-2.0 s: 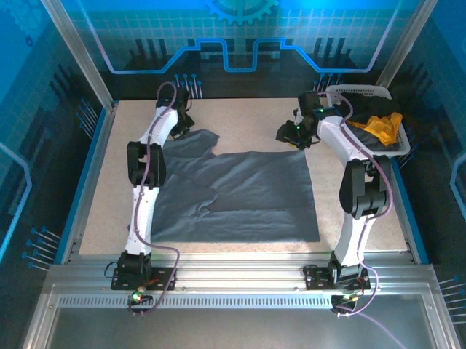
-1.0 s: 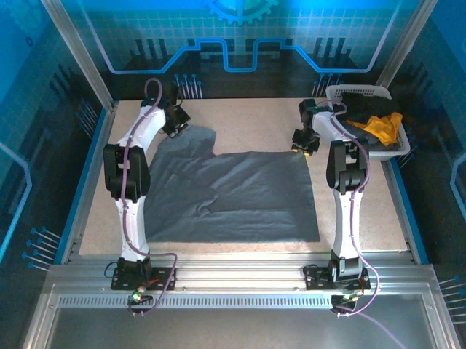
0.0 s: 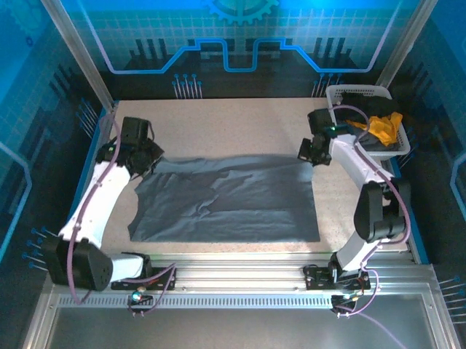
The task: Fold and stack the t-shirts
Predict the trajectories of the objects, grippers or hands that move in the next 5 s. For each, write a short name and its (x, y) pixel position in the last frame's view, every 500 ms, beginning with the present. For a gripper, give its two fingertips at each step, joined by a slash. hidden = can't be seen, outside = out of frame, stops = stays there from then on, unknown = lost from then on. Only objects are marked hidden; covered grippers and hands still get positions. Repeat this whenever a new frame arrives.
dark gray t-shirt: (224, 199) (224, 210) (224, 210) (224, 211) (224, 212) (225, 191) (225, 179) stops
robot's left gripper: (155, 159)/(155, 158) (141, 204)/(141, 204) (141, 217)/(141, 217) (141, 226)/(146, 219) (157, 188)/(160, 184) (165, 184)/(166, 182) (165, 159)/(168, 154) (181, 170)/(189, 163) (187, 181)/(194, 175) (202, 198)/(210, 193) (174, 190)/(181, 183)
robot's right gripper: (308, 159)/(308, 159) (311, 192)/(311, 192) (311, 196)/(311, 196) (311, 199)/(320, 202) (293, 186)/(297, 187) (293, 180)/(297, 181) (291, 159)/(296, 161) (299, 180)/(305, 182) (298, 177)/(305, 178) (298, 177)/(305, 179) (300, 171)/(308, 173)

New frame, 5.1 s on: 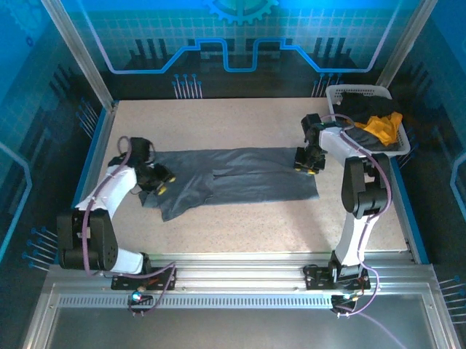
dark gray t-shirt: (226, 177) (226, 177) (226, 177) (226, 177) (226, 177) (227, 177) (227, 177) (233, 173) (250, 161) (263, 164) (263, 164)
robot's left gripper: (166, 188)/(173, 181) (155, 187)/(161, 181) (157, 183)/(161, 179) (159, 182)/(159, 182) (154, 165)/(155, 164) (152, 164)/(152, 163) (149, 171)/(153, 168) (181, 190)/(182, 188) (203, 139)/(204, 137) (228, 127)/(232, 121) (233, 132)/(237, 126)
robot's right gripper: (299, 170)/(307, 172) (284, 166)/(295, 168) (283, 166)/(294, 169) (283, 166)/(293, 169) (279, 161)/(289, 163) (279, 163)/(289, 165) (287, 158)/(294, 160) (292, 166)/(297, 166) (294, 200)/(300, 201) (267, 216)/(274, 218) (297, 190)/(306, 193)

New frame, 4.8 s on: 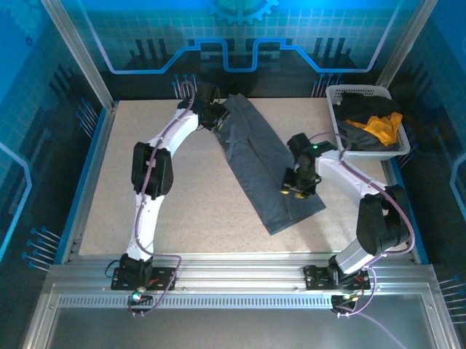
dark gray t-shirt: (263, 164) (263, 164) (236, 170) (231, 171) (231, 171) (230, 174) (229, 171) (229, 159) (229, 153) (229, 150) (229, 149)
robot's left gripper: (222, 124)/(227, 118) (252, 172)/(255, 169) (213, 179)/(217, 173) (201, 193)/(209, 187) (205, 241)/(213, 234) (209, 239)/(209, 238) (205, 242)/(205, 242) (205, 187)/(205, 187) (204, 154)/(206, 151) (197, 191)/(203, 181) (201, 197)/(203, 192)
robot's right gripper: (286, 192)/(295, 196) (295, 199)/(303, 201) (255, 221)/(263, 223) (257, 215)/(269, 218) (262, 233)/(273, 233) (265, 231)/(265, 231) (264, 238)/(264, 238) (259, 181)/(260, 181) (249, 149)/(255, 152) (259, 166)/(272, 171) (256, 187)/(266, 192)

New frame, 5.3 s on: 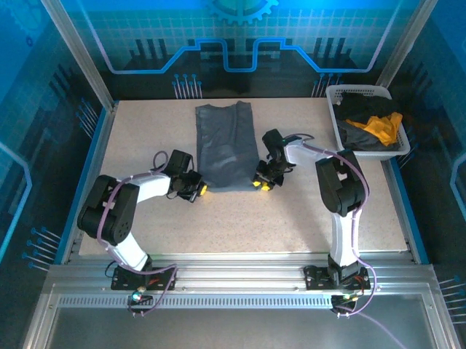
dark gray t-shirt: (229, 149) (229, 152) (232, 177) (233, 171) (233, 157) (233, 159) (233, 159) (221, 150) (194, 141) (165, 132) (142, 124)
robot's left gripper: (204, 189)/(204, 189) (200, 190)/(200, 189) (200, 216)/(200, 216) (198, 187)/(198, 187) (202, 133)/(203, 131) (207, 161)/(212, 151) (250, 191)/(254, 174) (252, 172)/(252, 172) (179, 144)/(179, 143) (165, 136)/(166, 136) (164, 140)/(164, 140)
robot's right gripper: (256, 185)/(261, 187) (258, 182)/(258, 182) (261, 213)/(261, 213) (264, 182)/(264, 182) (256, 131)/(260, 134) (265, 149)/(274, 154) (284, 167)/(295, 174) (291, 166)/(300, 173) (289, 162)/(298, 169) (281, 151)/(290, 158) (274, 140)/(282, 146)

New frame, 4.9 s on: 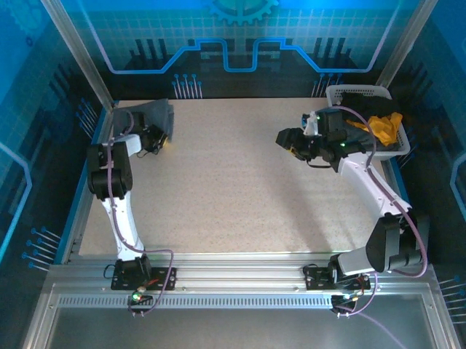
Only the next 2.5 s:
robot's left gripper: (165, 140)/(165, 139) (150, 136)/(162, 115) (134, 160)/(158, 145) (141, 177)/(165, 171) (145, 178)/(169, 174) (146, 162)/(170, 159)
robot's right gripper: (276, 140)/(284, 147) (274, 124)/(290, 135) (301, 130)/(324, 140) (304, 168)/(330, 169) (305, 171)/(330, 170) (303, 164)/(328, 161)

